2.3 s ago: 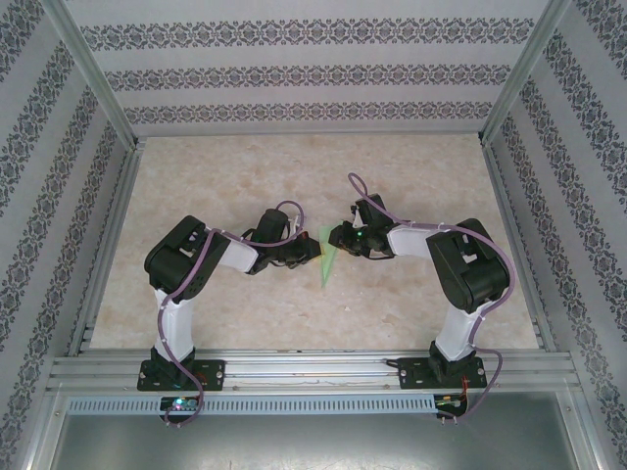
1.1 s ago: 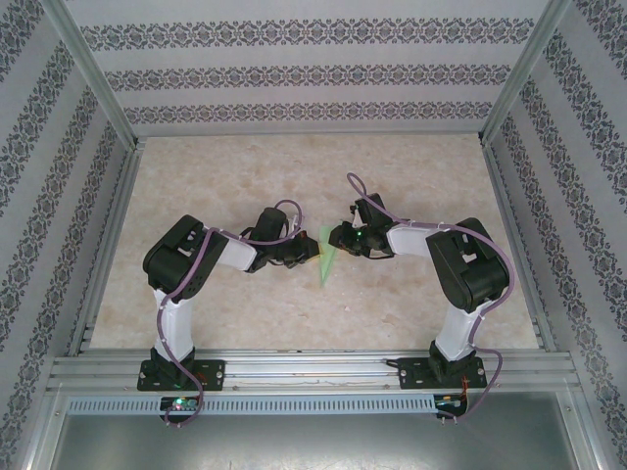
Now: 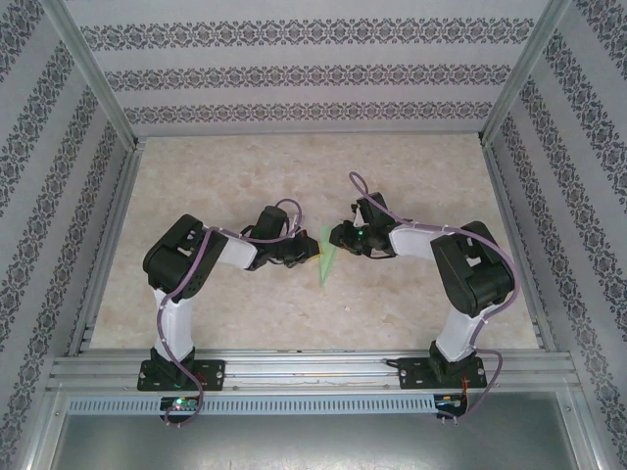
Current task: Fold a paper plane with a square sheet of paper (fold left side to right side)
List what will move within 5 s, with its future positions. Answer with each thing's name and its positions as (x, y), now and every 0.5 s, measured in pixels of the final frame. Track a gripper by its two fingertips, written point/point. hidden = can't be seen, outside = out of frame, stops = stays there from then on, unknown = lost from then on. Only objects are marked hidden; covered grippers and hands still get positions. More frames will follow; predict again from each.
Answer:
robot's left gripper: (320, 252)/(320, 252) (320, 252)/(320, 252) (320, 253)/(320, 253) (320, 253)/(320, 253) (316, 251)/(320, 249) (310, 239)/(312, 238) (331, 257)/(332, 257) (328, 267)/(329, 267) (325, 268)/(326, 267) stops

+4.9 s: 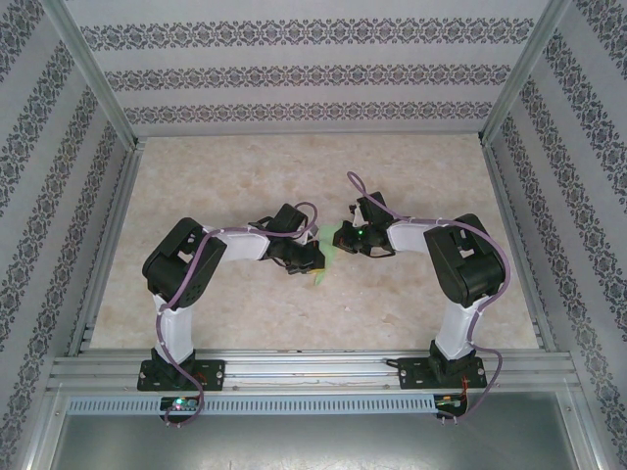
robot's right gripper: (334, 245)/(335, 245) (336, 237)/(336, 238) (330, 247)/(330, 247) (329, 250)/(329, 250) (329, 249)/(329, 249) (336, 240)/(337, 241) (345, 231)/(346, 231) (357, 220)/(358, 220) (333, 243)/(333, 243) (326, 253)/(326, 254) (323, 255)/(323, 255)

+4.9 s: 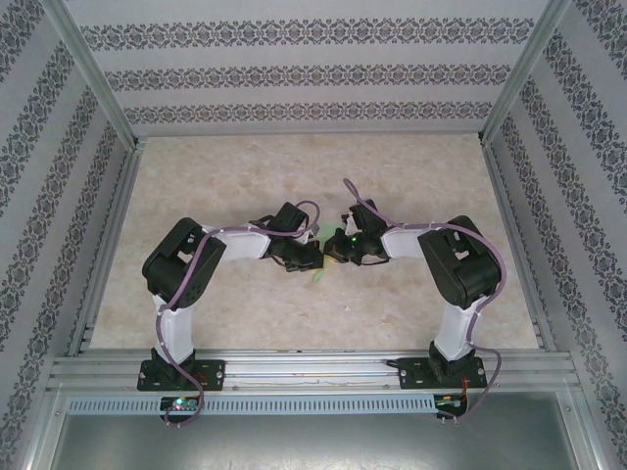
robot's left gripper: (322, 268)/(322, 268) (322, 264)/(324, 263) (323, 273)/(323, 273) (322, 279)/(322, 279) (322, 279)/(323, 278) (324, 279)/(324, 278) (324, 279)/(325, 279) (327, 289)/(328, 289) (325, 268)/(326, 268) stops

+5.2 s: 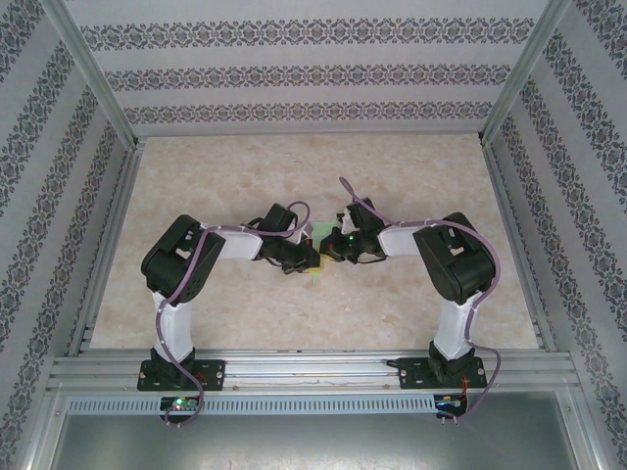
light green paper: (320, 243) (319, 243) (318, 243) (316, 243) (317, 243) (319, 243) (319, 243) (319, 243) (322, 243) (318, 223) (289, 208)
robot's left gripper: (321, 268)/(321, 268) (319, 273)/(319, 273) (319, 286)/(319, 286) (316, 284)/(316, 284) (295, 245)/(296, 245) (253, 216)/(265, 215) (232, 219)/(247, 218) (229, 223)/(245, 222) (225, 224)/(241, 223) (219, 225)/(245, 223) (227, 225)/(248, 218)
robot's right gripper: (319, 254)/(320, 254) (318, 254)/(319, 254) (318, 254)/(319, 254) (317, 253)/(317, 253) (317, 251)/(318, 251) (326, 231)/(336, 233) (306, 238)/(326, 235) (310, 244)/(326, 241) (323, 245)/(323, 244) (334, 219)/(335, 219) (296, 208)/(297, 209)

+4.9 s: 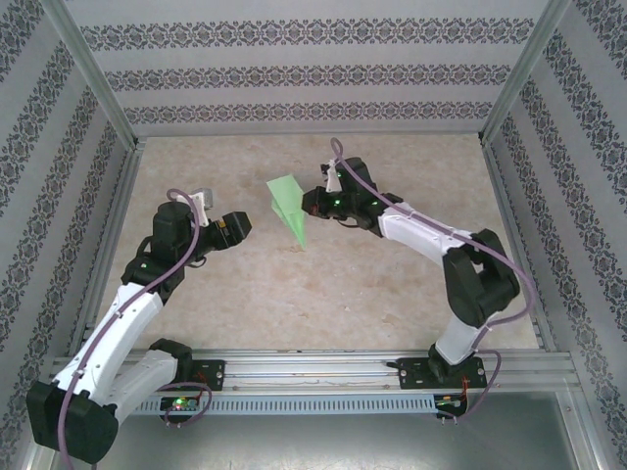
light green paper: (289, 204) (286, 239) (297, 240) (301, 240) stops
robot's left gripper: (227, 224)/(249, 219) (233, 229)/(249, 223) (257, 239)/(268, 231) (271, 236)/(279, 229) (282, 237)/(290, 231) (290, 235)/(295, 232) stops
robot's right gripper: (302, 205)/(302, 205) (299, 237)/(299, 237) (308, 242)/(308, 242) (308, 240)/(308, 240) (308, 241)/(308, 241) (307, 241)/(308, 241) (307, 241)/(308, 241) (313, 233)/(323, 236) (299, 248)/(314, 250) (298, 250)/(312, 251) (306, 253)/(311, 254)

